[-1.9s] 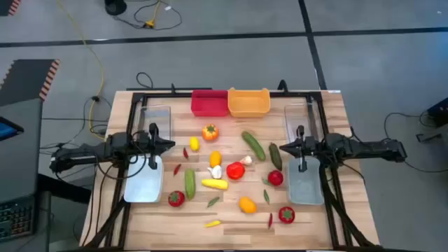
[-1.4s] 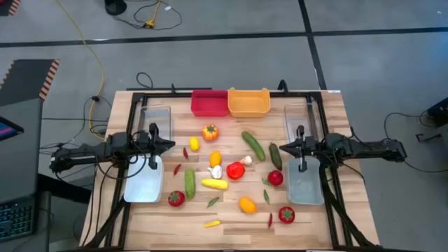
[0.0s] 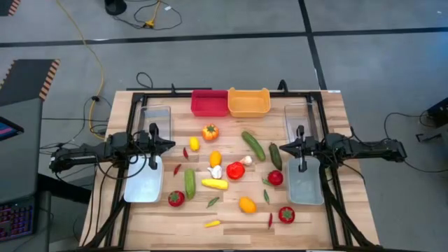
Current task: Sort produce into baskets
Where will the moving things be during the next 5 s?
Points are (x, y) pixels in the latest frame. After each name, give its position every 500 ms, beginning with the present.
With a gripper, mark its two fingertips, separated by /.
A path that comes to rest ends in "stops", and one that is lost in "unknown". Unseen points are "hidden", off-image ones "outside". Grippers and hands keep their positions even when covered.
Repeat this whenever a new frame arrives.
robot's left gripper: (176, 144)/(176, 144) (175, 141)/(175, 143) (174, 135)/(175, 146) (174, 135)/(175, 146) (172, 130)/(174, 142) (178, 126)/(183, 138) (182, 137)/(190, 146) (185, 140)/(195, 147) (187, 138)/(198, 142) stops

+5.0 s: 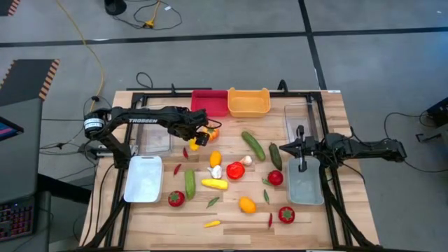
small yellow lemon: (195, 143) (194, 143) (193, 144) (192, 145) (188, 145) (187, 144) (187, 143) hidden hidden (174, 116) (163, 120)
robot's left gripper: (189, 137)/(200, 141) (192, 134)/(200, 143) (193, 135)/(199, 144) (192, 137)/(197, 147) (188, 138)/(193, 149) (187, 139)/(191, 148) (188, 141)/(190, 146) (202, 129)/(204, 136) (198, 115)/(201, 121) (179, 118)/(181, 125) (164, 115)/(168, 122)

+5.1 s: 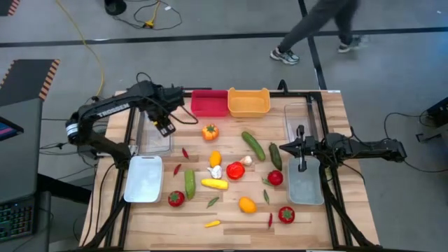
small yellow lemon: (158, 121) (146, 130) (147, 137) (149, 133) stops
large orange lemon: (247, 205) (247, 205) (247, 205) (247, 205) (247, 205) (247, 205) (247, 205) (247, 205) hidden hidden (237, 193)
robot's left gripper: (158, 118)/(162, 125) (146, 128)/(151, 135) (145, 128)/(150, 139) (148, 126)/(154, 136) (152, 122)/(159, 131) (152, 122)/(159, 131) (153, 122)/(159, 131) (153, 122)/(159, 131) (154, 121)/(161, 131) (158, 121)/(164, 131) (166, 121)/(170, 131)
robot's right gripper: (279, 147)/(279, 146) (279, 147)/(279, 146) (280, 146)/(280, 142) (283, 147)/(282, 134) (280, 149)/(278, 135) (259, 173)/(259, 160) (244, 201)/(246, 187) (244, 212)/(249, 199) (245, 212)/(250, 200) (245, 211)/(250, 200) (238, 202)/(243, 191)

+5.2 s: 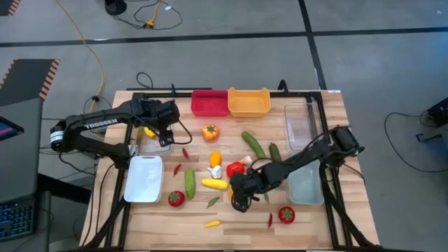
large orange lemon: (237, 193) (224, 177) (213, 157) (208, 148) (205, 144) (204, 143) (204, 143) (200, 139) (193, 134) hidden hidden
robot's left gripper: (167, 121)/(171, 132) (184, 131)/(185, 142) (196, 138)/(194, 150) (202, 136)/(201, 149) (204, 135)/(203, 148) (204, 136)/(203, 146) (204, 136)/(203, 146) (204, 136)/(203, 146) (189, 128)/(191, 138) (153, 122)/(158, 130) (147, 121)/(152, 130)
robot's right gripper: (234, 200)/(238, 189) (222, 182)/(225, 171) (211, 162)/(213, 150) (207, 154)/(210, 141) (204, 150)/(207, 137) (205, 150)/(207, 137) (205, 151)/(207, 137) (204, 153)/(208, 136) (212, 154)/(215, 135) (221, 156)/(223, 138) (223, 158)/(225, 140)

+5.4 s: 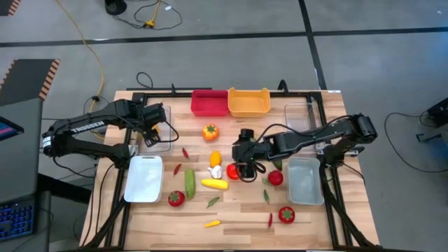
robot's left gripper: (147, 120)/(153, 131) (147, 120)/(153, 131) (149, 120)/(155, 131) (149, 120)/(155, 131) (149, 120)/(155, 131) (149, 120)/(155, 131) (150, 119)/(156, 130) (150, 119)/(156, 130) (155, 117)/(161, 128) (176, 114)/(180, 126) (199, 140)/(199, 153)
robot's right gripper: (233, 163)/(234, 144) (247, 166)/(246, 149) (251, 167)/(249, 151) (250, 164)/(249, 154) (252, 162)/(252, 155) (261, 139)/(262, 132) (289, 122)/(294, 117) (294, 121)/(300, 115) (295, 120)/(303, 113) (293, 121)/(301, 114) (287, 126)/(294, 118)

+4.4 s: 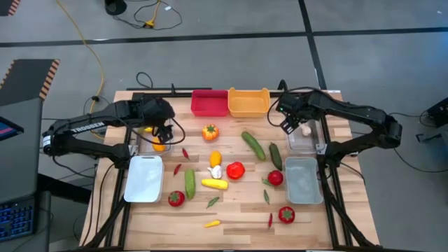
large white garlic: (216, 172) (216, 172) (216, 172) (217, 172) (218, 172) (220, 172) (221, 171) (222, 170) (226, 165) (231, 160) (238, 155)
robot's left gripper: (168, 113)/(174, 125) (196, 133)/(196, 146) (204, 158)/(202, 170) (207, 165)/(206, 173) (212, 166)/(211, 174) (215, 165)/(215, 173) (218, 167)/(217, 175) (218, 170)/(218, 173) (220, 167)/(220, 168) (227, 160)/(227, 161) (228, 157)/(228, 158)
robot's right gripper: (293, 121)/(302, 114) (289, 125)/(297, 117) (272, 133)/(278, 124) (263, 143)/(268, 134) (259, 149)/(264, 138) (258, 151)/(262, 141) (256, 151)/(261, 140) (256, 151)/(260, 140) (255, 151)/(259, 140) (255, 151)/(260, 140) (254, 155)/(260, 140)

